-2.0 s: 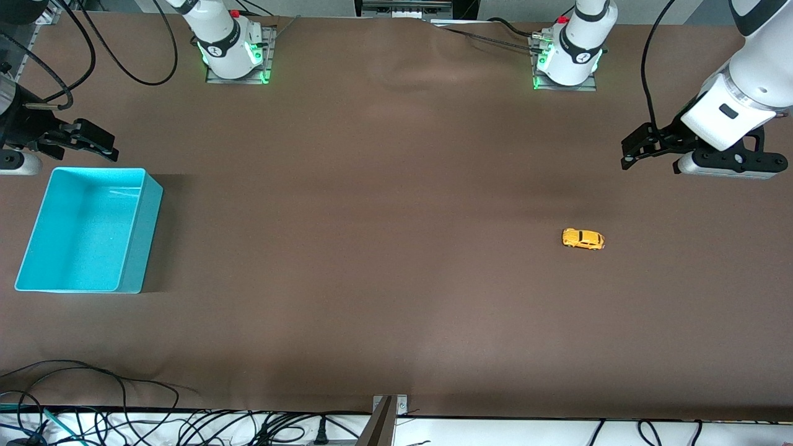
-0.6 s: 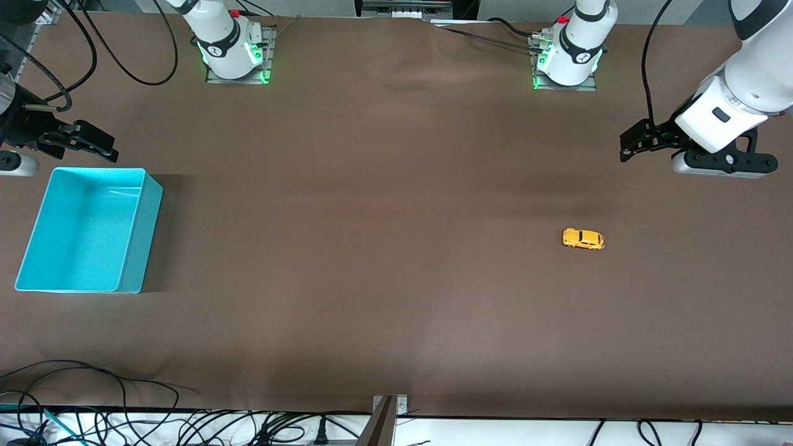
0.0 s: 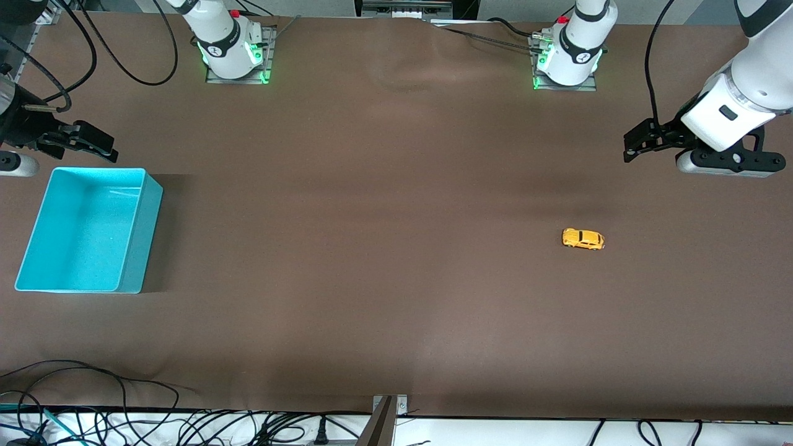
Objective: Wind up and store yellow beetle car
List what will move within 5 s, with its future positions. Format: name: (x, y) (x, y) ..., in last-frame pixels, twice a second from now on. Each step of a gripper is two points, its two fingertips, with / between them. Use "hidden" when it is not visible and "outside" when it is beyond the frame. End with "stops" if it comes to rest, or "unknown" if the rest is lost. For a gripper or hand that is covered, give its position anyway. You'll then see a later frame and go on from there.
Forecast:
robot's left gripper: (627, 157)/(675, 160) (627, 157)/(675, 160) (627, 157)/(674, 160) (622, 158)/(669, 162) (619, 155)/(666, 160) (614, 155)/(659, 170) (611, 177)/(642, 207) (602, 202)/(617, 238) (587, 213)/(591, 246) (587, 221)/(589, 252) (585, 227)/(586, 247)

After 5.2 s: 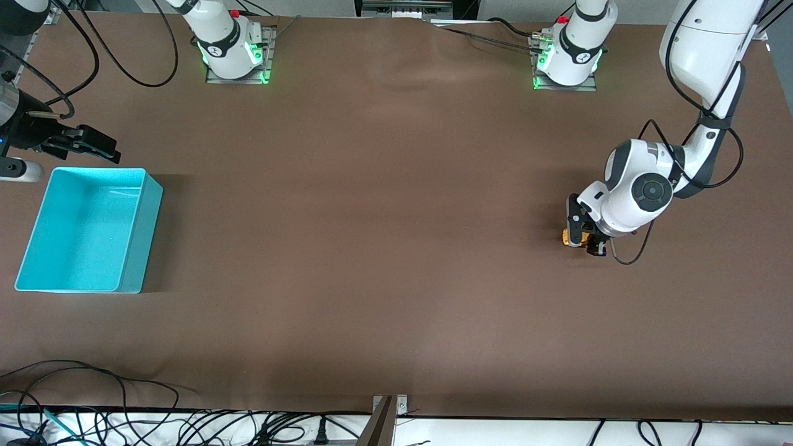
yellow beetle toy car: (582, 239) (565, 237) (576, 237) (593, 238) (609, 238) (623, 239) (623, 239) (623, 239) (623, 239) (608, 237) (496, 229)
robot's left gripper: (585, 230)/(586, 245) (569, 228)/(570, 242) (555, 226)/(556, 241) (578, 228)/(580, 242) (616, 230)/(617, 245) (626, 231)/(627, 246) (626, 231)/(627, 246) (627, 231)/(627, 246) (627, 231)/(628, 246) (627, 221)/(627, 247) (641, 215)/(641, 250)
robot's right gripper: (68, 155)/(116, 159) (68, 155)/(116, 159) (68, 155)/(116, 159) (68, 155)/(116, 159) (71, 157)/(119, 161) (72, 158)/(119, 161) (79, 165)/(125, 168) stops

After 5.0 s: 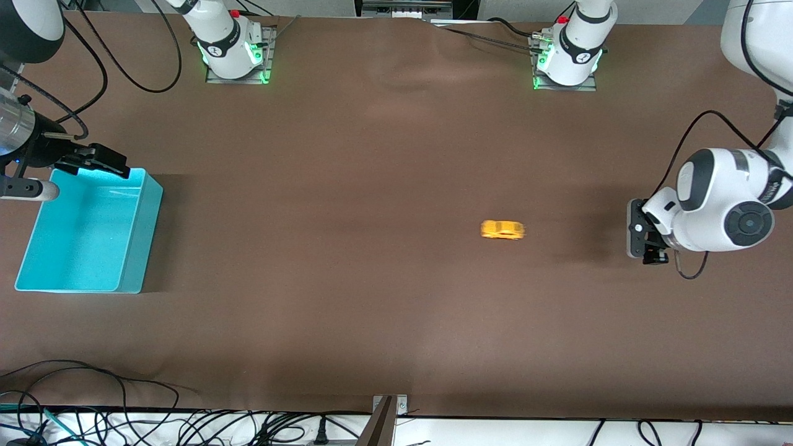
yellow beetle toy car: (502, 229) (311, 223) (196, 221) (183, 223) stops
robot's left gripper: (640, 215)/(640, 250) (650, 201)/(659, 240) (638, 189)/(658, 226) (614, 179)/(651, 205) (609, 167)/(657, 183) (649, 137)/(700, 147) (637, 137)/(687, 147) (639, 137)/(689, 146) (653, 137)/(704, 145) (661, 139)/(713, 146) (660, 139)/(712, 146)
robot's right gripper: (79, 170)/(125, 173) (76, 171)/(123, 173) (81, 173)/(128, 168) (97, 182)/(139, 164) (112, 206)/(147, 181) (128, 212)/(158, 186) (145, 215)/(170, 187) (153, 216)/(176, 187) (162, 217)/(183, 189) (163, 224)/(182, 196) (165, 231)/(183, 203)

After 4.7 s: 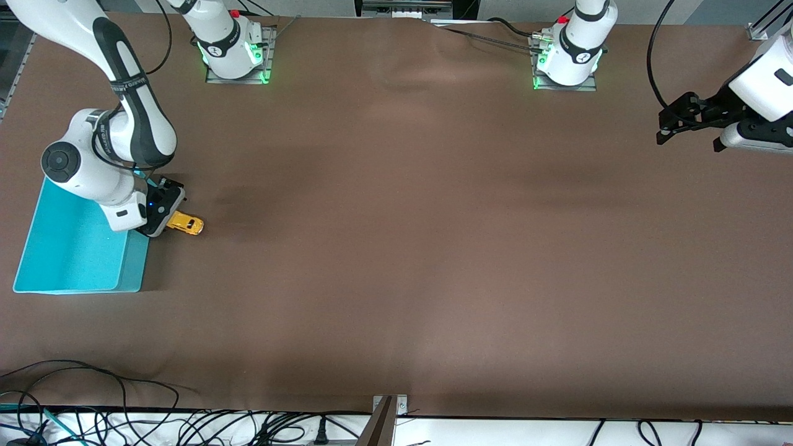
yellow beetle toy car: (183, 223) (183, 223) (183, 223) (178, 223) (173, 223) (149, 222) (116, 217) (95, 221) (97, 229) stops
robot's right gripper: (162, 228)/(181, 200) (167, 232)/(185, 204) (174, 229)/(186, 210) (176, 227)/(185, 214) (164, 228)/(172, 214) (138, 229)/(146, 213) (103, 223)/(109, 206) (84, 229)/(88, 213) (88, 238)/(92, 222) (92, 238)/(95, 223) (96, 240)/(99, 225)

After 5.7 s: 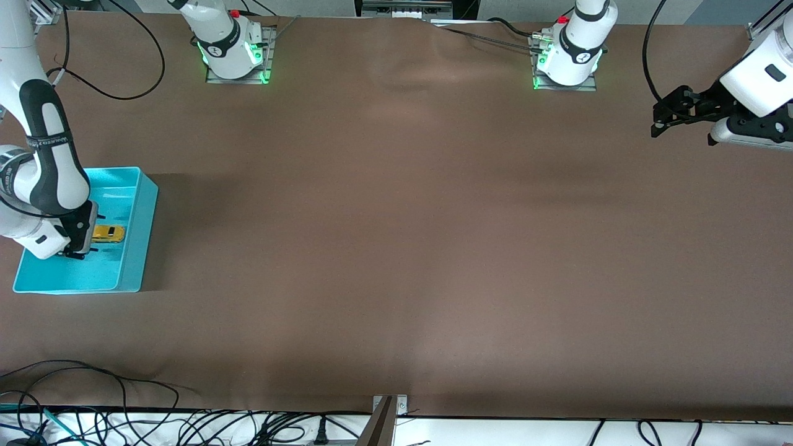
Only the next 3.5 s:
robot's right gripper: (95, 248)/(101, 219) (85, 247)/(92, 215) (62, 239)/(75, 205) (47, 222)/(71, 191) (71, 209)/(103, 185) (62, 195)/(103, 181) (64, 177)/(108, 173) (63, 158)/(111, 160)

